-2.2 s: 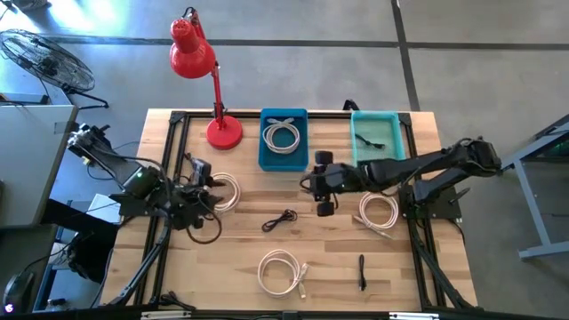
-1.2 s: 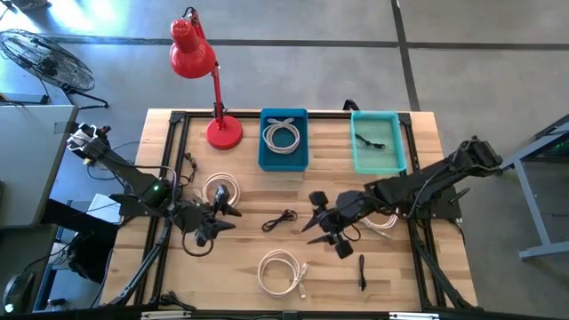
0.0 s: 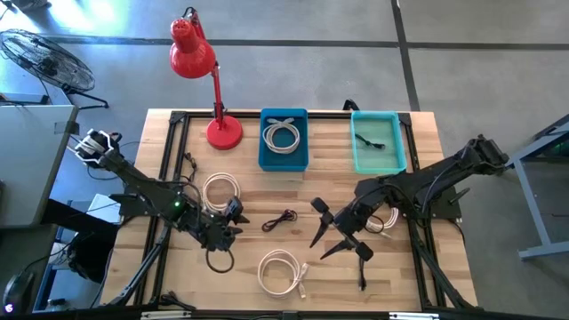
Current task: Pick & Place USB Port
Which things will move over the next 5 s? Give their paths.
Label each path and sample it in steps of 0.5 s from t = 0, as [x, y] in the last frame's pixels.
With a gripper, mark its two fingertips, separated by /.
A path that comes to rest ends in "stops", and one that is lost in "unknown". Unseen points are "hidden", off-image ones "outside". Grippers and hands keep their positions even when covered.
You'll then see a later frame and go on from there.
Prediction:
robot's left gripper: [250, 222]/[244, 230] [271, 212]/[264, 222] [286, 222]/[278, 231] [287, 233]/[278, 240] [287, 233]/[278, 240] [288, 232]/[279, 239] [288, 231]/[279, 239] [289, 229]/[280, 237] [288, 229]/[279, 237] [287, 230]/[279, 238] [286, 234]/[277, 242]
robot's right gripper: [321, 258]/[311, 248] [319, 257]/[310, 246] [320, 257]/[311, 246] [319, 255]/[310, 245] [319, 213]/[317, 200] [338, 200]/[338, 189] [356, 204]/[358, 195] [366, 212]/[372, 206] [367, 225]/[374, 219] [366, 223]/[371, 215] [363, 225]/[369, 217]

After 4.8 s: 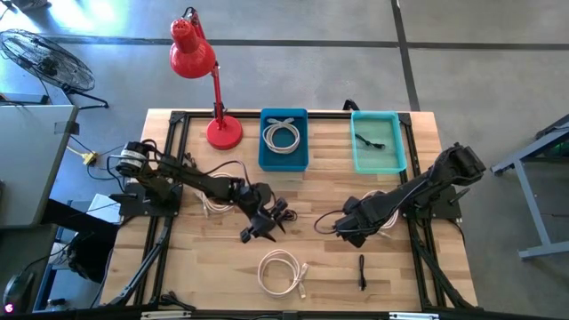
coiled white USB cable: [377, 212] [377, 211] [374, 209] [353, 199] [331, 190] [307, 207] [294, 217] [291, 217] [291, 217] [292, 204] [292, 179]
robot's left gripper: [286, 234]/[277, 242] [285, 237]/[276, 245] [284, 240]/[275, 248] [284, 242]/[275, 250] [280, 232]/[271, 241] [267, 214]/[259, 224] [266, 218]/[260, 225] [277, 212]/[273, 219] [287, 210]/[284, 218] [291, 197]/[290, 198] [288, 174]/[288, 174]
robot's right gripper: [365, 224]/[371, 217] [369, 224]/[374, 216] [370, 229]/[375, 222] [363, 221]/[364, 219] [327, 213]/[328, 211] [313, 230]/[313, 228] [307, 244]/[306, 242] [304, 241]/[303, 239] [304, 242]/[303, 239] [304, 237]/[300, 226] [326, 185]/[330, 172]

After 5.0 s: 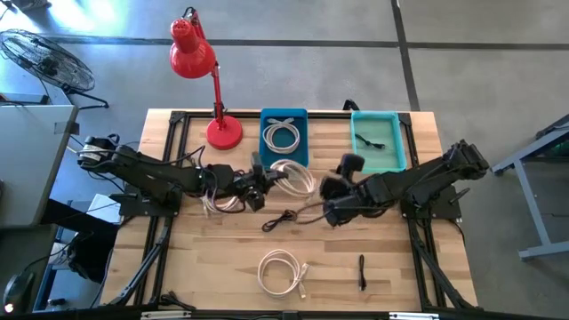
coiled white USB cable: [292, 179] [283, 139] [283, 131] [284, 137] [284, 142] [283, 146] [283, 149] [280, 151] [276, 155] stops
robot's left gripper: [288, 174]/[288, 174] [281, 128]/[281, 128] [280, 122]/[280, 123] [284, 141]/[284, 143] [282, 144]/[282, 147] [283, 146]/[282, 150] [284, 139]/[282, 152] [284, 139]/[282, 154] [280, 147]/[278, 162] [273, 185]/[269, 198] [267, 204]/[268, 216]
robot's right gripper: [326, 185]/[330, 172] [334, 178]/[340, 167] [333, 178]/[339, 167] [333, 179]/[338, 168] [337, 182]/[342, 171] [336, 183]/[341, 172] [334, 187]/[339, 176] [334, 188]/[338, 177] [334, 188]/[338, 178] [333, 188]/[337, 177] [332, 193]/[336, 182]

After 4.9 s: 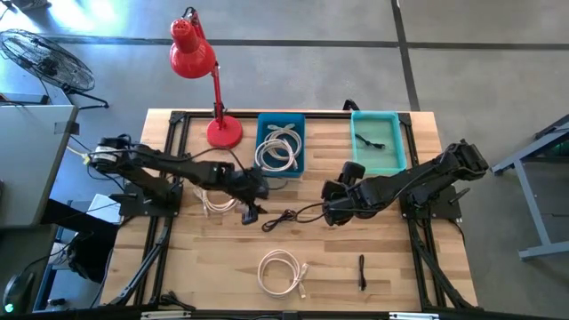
looped black USB cable: [279, 220] [279, 220] [280, 220] [282, 220] [283, 220] [299, 218] [319, 169] [349, 142] [353, 144] [345, 150] [336, 148]
robot's left gripper: [268, 200]/[268, 213] [270, 213]/[271, 225] [274, 217]/[274, 229] [274, 216]/[274, 222] [278, 220]/[278, 220] [295, 218]/[295, 219] [312, 169]/[311, 170] [345, 137]/[345, 138] [347, 133]/[346, 134] [340, 150]/[340, 151] [328, 143]/[328, 144]
robot's right gripper: [332, 192]/[336, 181] [333, 197]/[336, 185] [333, 203]/[335, 192] [332, 208]/[334, 196] [334, 213]/[335, 201] [338, 209]/[340, 198] [365, 198]/[365, 194] [367, 190]/[367, 187] [366, 190]/[367, 188] [367, 186]/[367, 184] [353, 178]/[354, 175]

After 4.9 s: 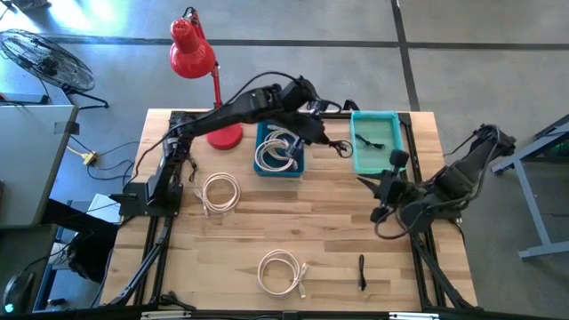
looped black USB cable: [337, 147] [332, 156] [330, 157] [329, 159] [328, 161] [329, 161] [342, 150] [368, 149] [376, 152] [378, 156] hidden
robot's left gripper: [327, 142]/[327, 143] [322, 149]/[321, 150] [321, 153]/[320, 154] [321, 153]/[320, 154] [320, 153]/[319, 154] [320, 152]/[317, 156] [320, 148]/[311, 161] [298, 150]/[288, 166] [279, 142]/[273, 159] [274, 146]/[268, 163] [238, 156]/[235, 175]
robot's right gripper: [358, 177]/[359, 175] [337, 181]/[341, 167] [333, 172]/[339, 155] [331, 171]/[335, 156] [330, 164]/[331, 160] [331, 163]/[331, 161] [338, 158]/[339, 156] [370, 146]/[371, 145] [377, 147]/[378, 145] [372, 144]/[383, 133] [341, 163]/[348, 150]

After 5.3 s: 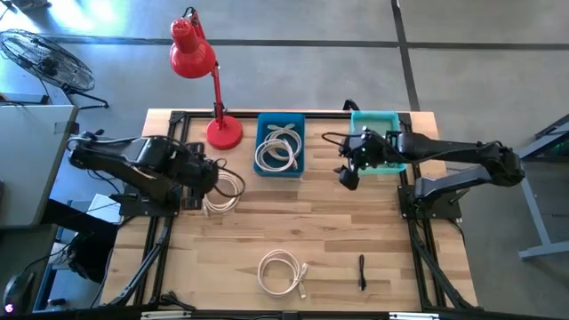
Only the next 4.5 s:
coiled white USB cable: [220, 193] [220, 193] [220, 193] [220, 193] [217, 189] [220, 190] [224, 192] [242, 173] [269, 145] [281, 140]
robot's left gripper: [209, 169]/[208, 187] [199, 183]/[201, 199] [214, 171]/[219, 184] [215, 177]/[218, 190] [219, 176]/[220, 189] [218, 182]/[218, 186] [223, 179]/[223, 180] [239, 168]/[239, 169] [268, 124]/[268, 125] [282, 120]/[282, 120]
robot's right gripper: [333, 170]/[339, 156] [326, 180]/[330, 164] [326, 187]/[330, 171] [327, 192]/[330, 175] stops

